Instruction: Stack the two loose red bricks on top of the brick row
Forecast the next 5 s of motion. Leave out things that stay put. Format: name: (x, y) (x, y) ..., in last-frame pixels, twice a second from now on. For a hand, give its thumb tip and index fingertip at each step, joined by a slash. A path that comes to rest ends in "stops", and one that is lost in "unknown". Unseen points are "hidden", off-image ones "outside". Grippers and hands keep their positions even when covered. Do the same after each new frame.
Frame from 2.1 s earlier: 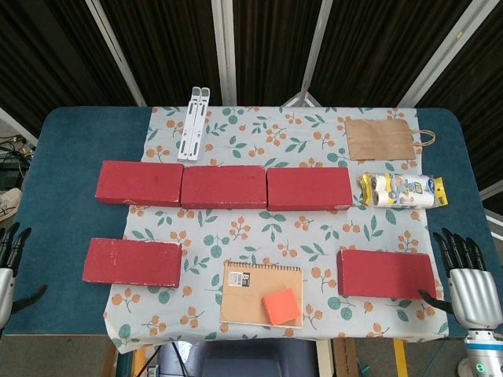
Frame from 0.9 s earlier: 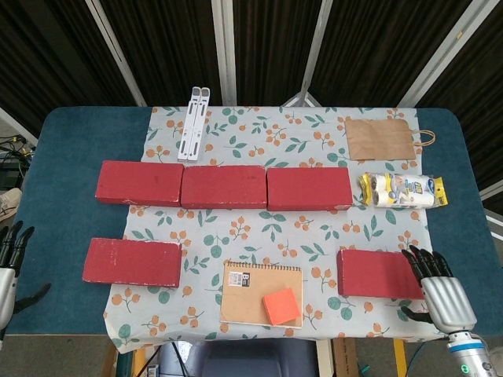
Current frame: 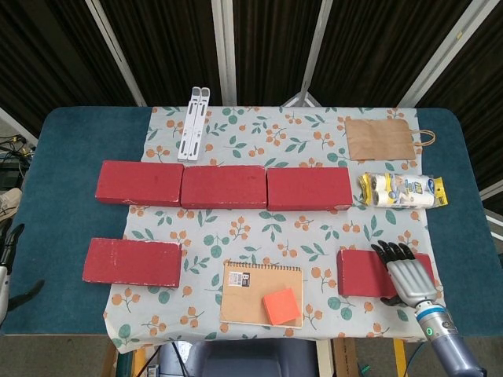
red brick: (386, 274) (386, 273) (385, 273) (385, 270) (383, 248) (356, 202) (310, 177) (288, 176) (281, 178) (275, 180) (273, 181)
left robot hand: (43, 280)/(24, 225) (46, 281)/(28, 225) (48, 281)/(30, 225) (48, 282)/(30, 225) (47, 279)/(30, 223) (46, 272)/(29, 216) (48, 265)/(31, 211) (49, 265)/(34, 211) (46, 265)/(28, 210) (43, 265)/(25, 210) (41, 264)/(22, 210)
right robot hand: (381, 299)/(372, 245) (376, 297)/(365, 244) (374, 296)/(362, 245) (373, 294)/(362, 243) (370, 273)/(359, 220) (343, 227)/(329, 173) (297, 200)/(281, 148) (277, 197)/(263, 148) (269, 199)/(257, 151) (263, 200)/(251, 153) (262, 200)/(250, 154)

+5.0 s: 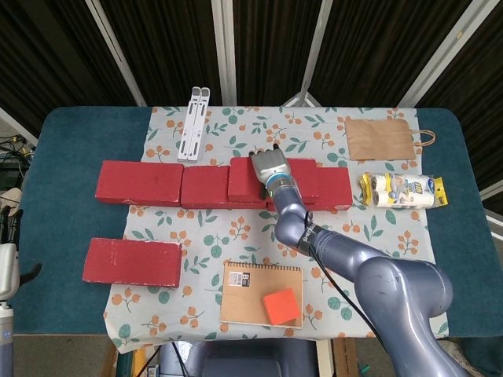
left robot hand: (41, 264)/(22, 210) (42, 264)/(22, 210) (40, 264)/(20, 210) (39, 263)/(17, 210) (50, 265)/(33, 211) (82, 272)/(77, 218) (101, 277)/(106, 223) (114, 280)/(124, 226) (125, 286)/(141, 234) (127, 285)/(143, 235) (127, 283)/(145, 233)
right robot hand: (262, 200)/(250, 154) (261, 200)/(248, 155) (260, 200)/(246, 154) (263, 200)/(247, 152) (314, 198)/(306, 143) (405, 219)/(417, 158) (441, 264)/(465, 204) (436, 286)/(461, 229) stops

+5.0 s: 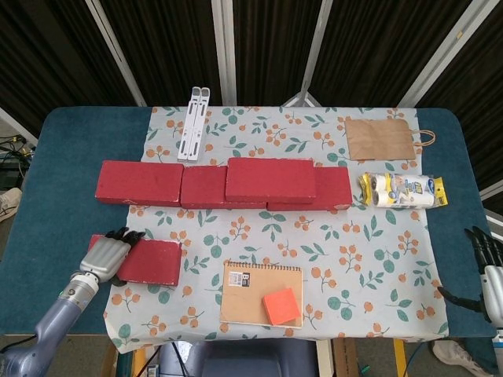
red brick: (132, 260) (136, 233) (145, 191) (163, 171) (174, 171) (176, 175) (178, 177) (180, 176) (181, 177) stops
left robot hand: (127, 283)/(145, 233) (131, 255)/(149, 209) (138, 214)/(156, 167) (159, 192)/(175, 148) (170, 190)/(183, 147) (171, 194)/(185, 151) (172, 196)/(187, 154) (173, 195)/(188, 152) (175, 196)/(190, 152) stops
right robot hand: (439, 287)/(465, 229) (438, 286)/(465, 229) (439, 284)/(465, 228) (446, 283)/(474, 227) (449, 283)/(477, 228) (449, 282)/(478, 227) stops

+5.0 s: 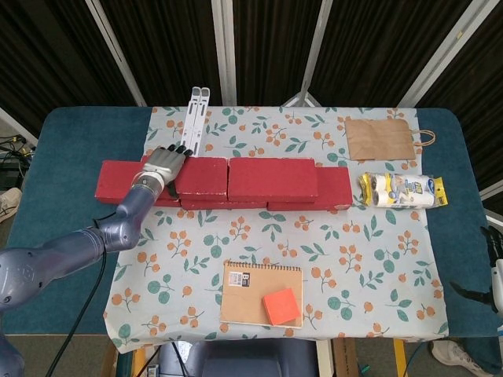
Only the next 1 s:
left robot hand: (178, 197)/(193, 152) (178, 198)/(194, 153) (167, 201)/(184, 151)

